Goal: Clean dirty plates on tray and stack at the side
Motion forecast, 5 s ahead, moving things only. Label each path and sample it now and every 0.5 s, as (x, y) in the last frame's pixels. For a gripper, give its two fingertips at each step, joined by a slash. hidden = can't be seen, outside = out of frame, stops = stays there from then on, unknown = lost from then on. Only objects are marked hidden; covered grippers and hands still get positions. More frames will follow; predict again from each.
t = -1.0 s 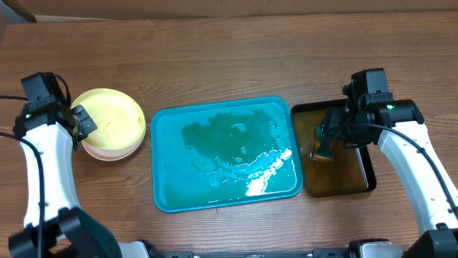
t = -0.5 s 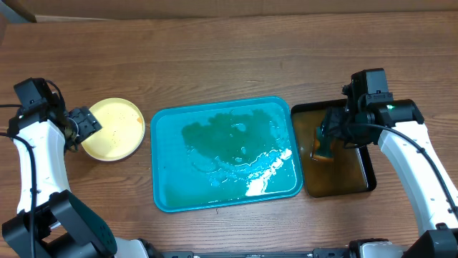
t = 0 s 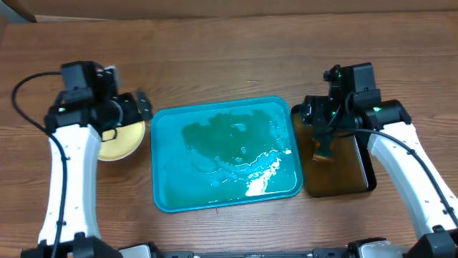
robot's left gripper: (116, 116)/(150, 106) (131, 162)/(167, 153) (120, 159)/(162, 160) (121, 173)/(164, 173) (121, 173)/(164, 173) (121, 173)/(164, 174) (122, 173)/(164, 174) (122, 173)/(164, 174) (122, 173)/(164, 174) (122, 173)/(164, 174) (128, 167)/(169, 173)
robot's right gripper: (302, 113)/(330, 113) (305, 140)/(340, 141) (321, 150)/(359, 148) (321, 150)/(360, 148) (320, 150)/(358, 149) (333, 142)/(373, 137) (339, 141)/(380, 136) (341, 146)/(379, 147) stops

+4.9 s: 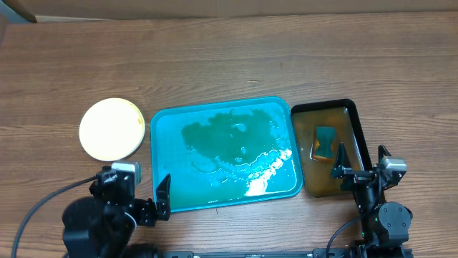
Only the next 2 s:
robot's left gripper: (126, 171)/(168, 175) (137, 149)/(176, 156) stops

